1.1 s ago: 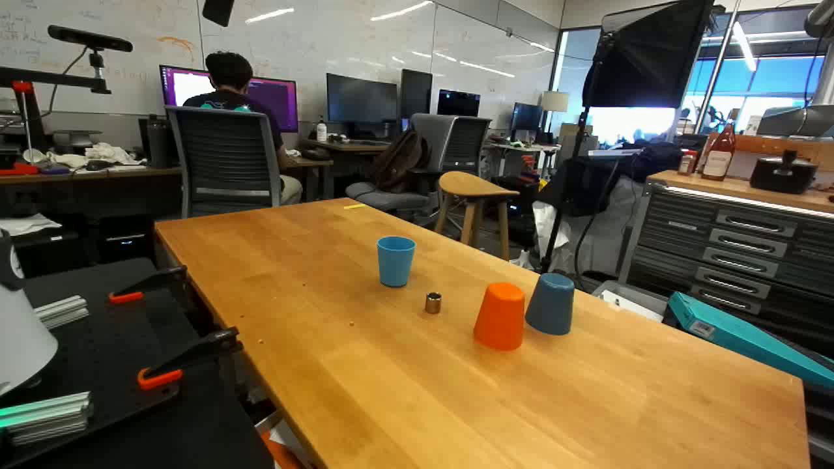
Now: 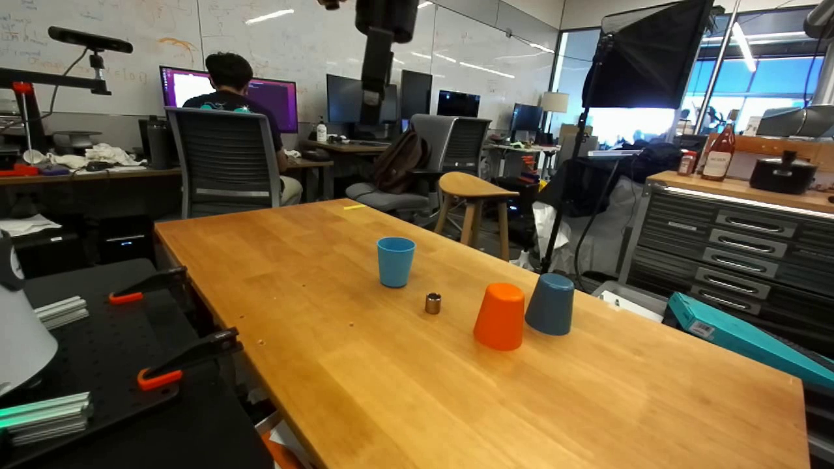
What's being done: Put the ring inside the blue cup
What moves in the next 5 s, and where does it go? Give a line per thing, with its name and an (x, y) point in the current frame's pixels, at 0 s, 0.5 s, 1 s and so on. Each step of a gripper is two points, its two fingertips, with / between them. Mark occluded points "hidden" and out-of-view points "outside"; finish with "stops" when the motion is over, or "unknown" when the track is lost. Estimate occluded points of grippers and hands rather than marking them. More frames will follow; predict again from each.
small metal ring: (433, 304) (433, 304) (433, 304) (433, 304) (433, 304) (436, 296) (428, 247) (399, 232) hidden hidden hidden
gripper: (371, 127)/(373, 128) (430, 204)/(436, 194) (416, 252)/(431, 244) (421, 299)/(442, 288) (425, 311)/(441, 302) (434, 304)/(441, 299) (425, 253)/(430, 249) (395, 240)/(400, 236) (389, 239)/(394, 236) (391, 243)/(398, 237) (399, 236)/(399, 235)

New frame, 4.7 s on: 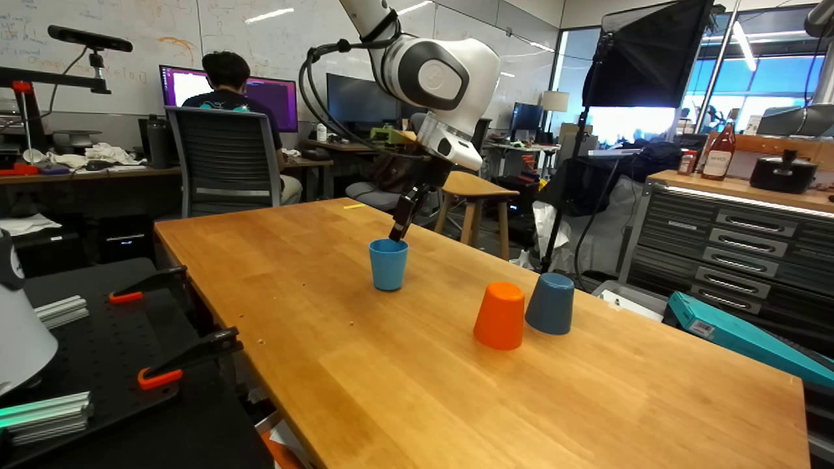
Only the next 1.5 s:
gripper: (394, 242)/(399, 237) (396, 231)/(397, 231) (417, 205)/(412, 207) (442, 176)/(426, 182)

